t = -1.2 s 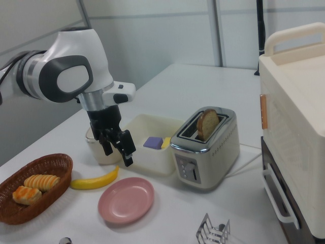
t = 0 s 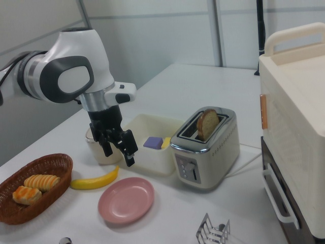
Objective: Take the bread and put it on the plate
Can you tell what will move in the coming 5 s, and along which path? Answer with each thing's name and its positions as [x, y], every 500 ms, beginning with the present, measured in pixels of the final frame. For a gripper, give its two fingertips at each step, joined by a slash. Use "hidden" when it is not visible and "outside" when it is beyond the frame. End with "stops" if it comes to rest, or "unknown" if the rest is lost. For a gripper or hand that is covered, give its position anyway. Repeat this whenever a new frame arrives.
slice of bread: [208, 132] [208, 132] [208, 132] [208, 132] [201, 127] [186, 117] [170, 106] [137, 133] [128, 154] [134, 168] [132, 181]
gripper: [131, 164]/[111, 156] [152, 150]/[132, 142] [191, 126]/[172, 118] [210, 123]/[191, 117] [208, 123]/[202, 121] [200, 96]/[198, 96] [172, 84]/[170, 83] [134, 119]/[132, 118] [114, 146]/[112, 146] [126, 153]/[124, 153] [128, 161]/[126, 161]

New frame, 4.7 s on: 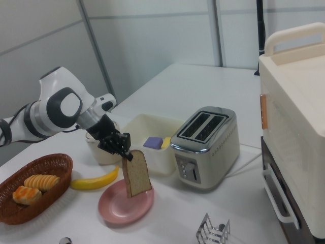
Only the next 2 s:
slice of bread: [136, 174] [129, 186] [123, 198] [122, 206] [123, 212]
gripper: [131, 159]/[129, 159] [130, 160]/[123, 161] [134, 154]/[116, 157] [128, 136]/[113, 133] [131, 144]/[117, 138]

